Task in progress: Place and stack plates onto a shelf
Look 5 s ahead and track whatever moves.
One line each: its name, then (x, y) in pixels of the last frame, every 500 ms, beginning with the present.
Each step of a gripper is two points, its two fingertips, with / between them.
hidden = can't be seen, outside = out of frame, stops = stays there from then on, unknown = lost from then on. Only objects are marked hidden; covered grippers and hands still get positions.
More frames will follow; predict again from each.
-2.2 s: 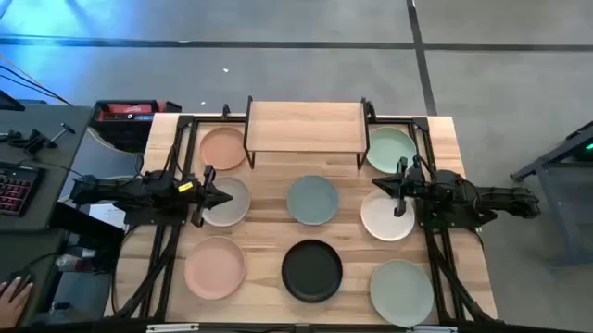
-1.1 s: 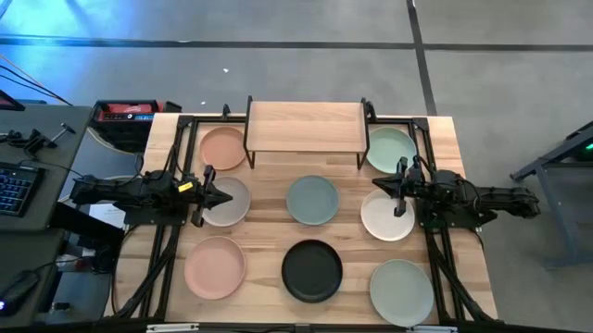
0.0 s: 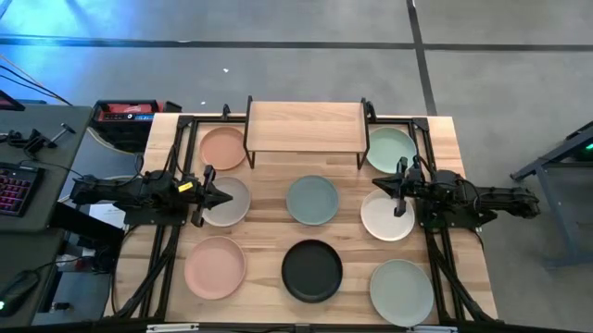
robot's right gripper: (372, 181)/(372, 181) (372, 181)/(372, 181) (372, 181)/(372, 181) (375, 174)/(375, 174) (382, 167)/(381, 167) (389, 159)/(389, 159) (362, 162)/(362, 162) (339, 182)/(339, 182) (346, 211)/(346, 211) (362, 226)/(362, 226) (369, 225)/(369, 225)

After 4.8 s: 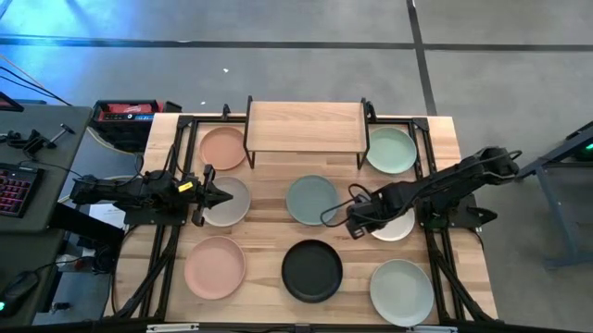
white plate: (387, 215) (387, 215) (387, 215) (387, 215) (387, 215) (388, 215) (389, 216) (383, 216) (367, 212) (352, 208) (328, 180)
robot's right gripper: (368, 226)/(368, 226) (368, 226)/(368, 226) (367, 224)/(368, 223) (366, 224)/(370, 222) (364, 227)/(368, 224) (364, 228)/(368, 226) (366, 228)/(366, 228) (362, 232)/(362, 232) (350, 226)/(351, 226) (337, 221)/(337, 221) (316, 201)/(316, 201)

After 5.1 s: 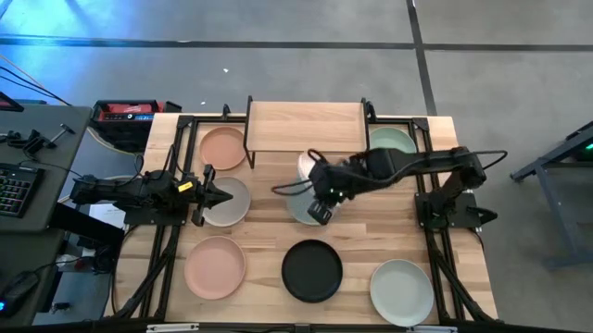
white plate: (323, 173) (322, 133) (329, 117) (329, 118) (331, 119) stops
robot's right gripper: (315, 195)/(315, 195) (324, 158)/(324, 158) (334, 141)/(334, 141) (335, 142)/(335, 142) (337, 143)/(337, 143) (338, 143)/(338, 143) (337, 144)/(337, 143) (336, 144)/(336, 140) (334, 129)/(335, 125) (332, 147)/(334, 143) (326, 169)/(328, 165)

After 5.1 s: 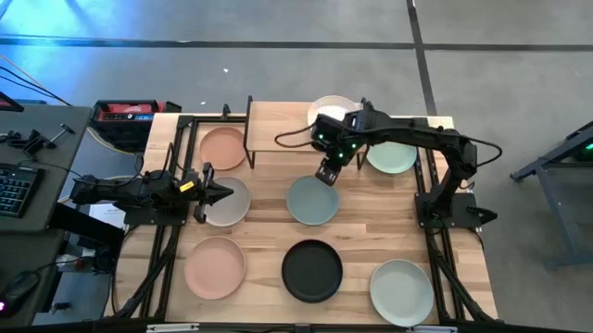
robot's right gripper: (325, 173)/(327, 170) (316, 197)/(318, 193) (308, 207)/(310, 203) (306, 207)/(308, 203) (304, 210)/(306, 206) (303, 210)/(306, 206) (294, 203)/(297, 200) (270, 194)/(272, 190) (269, 194)/(271, 190) (269, 187)/(271, 183) (279, 180)/(280, 175)

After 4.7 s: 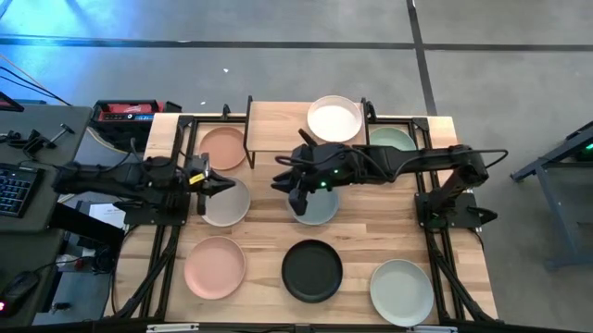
robot's left gripper: (236, 184)/(236, 184) (245, 195)/(244, 200) (252, 200)/(253, 204) (254, 207)/(256, 210) (255, 209)/(257, 211) (260, 196)/(261, 199) (258, 194)/(260, 197) (249, 191)/(252, 195) (245, 197)/(248, 200) (246, 207)/(249, 211) (244, 211)/(248, 214)
robot's right gripper: (273, 185)/(274, 180) (286, 178)/(287, 173) (309, 175)/(310, 170) (318, 177)/(319, 173) (323, 180)/(324, 175) (328, 169)/(330, 164) (341, 135)/(345, 131) (346, 128)/(349, 125) (344, 143)/(346, 140) stops

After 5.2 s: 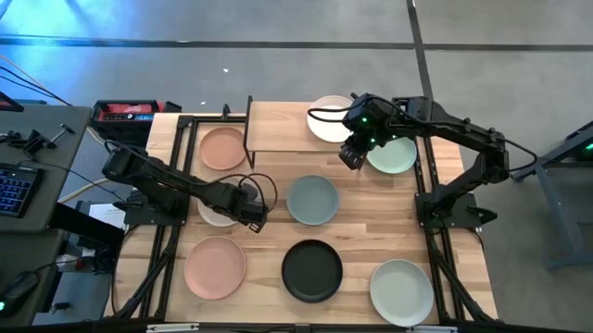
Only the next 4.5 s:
gray plate: (224, 202) (224, 202) (225, 203) (227, 204) (233, 205) (240, 201) (256, 200) (274, 200) (280, 204) (284, 206)
robot's left gripper: (243, 212)/(247, 215) (242, 214)/(246, 217) (241, 216)/(242, 217) (243, 220)/(243, 220) (243, 227)/(243, 227) (238, 227)/(238, 227) (246, 226)/(246, 226) (255, 222)/(255, 222) (258, 223)/(258, 223) (262, 225)/(262, 225)
robot's right gripper: (342, 148)/(345, 144) (343, 148)/(345, 144) (343, 148)/(345, 144) (343, 148)/(345, 144) (343, 148)/(346, 144) (341, 153)/(344, 150) (339, 176)/(343, 173) (337, 200)/(342, 198) (321, 211)/(327, 207) (313, 197)/(322, 193)

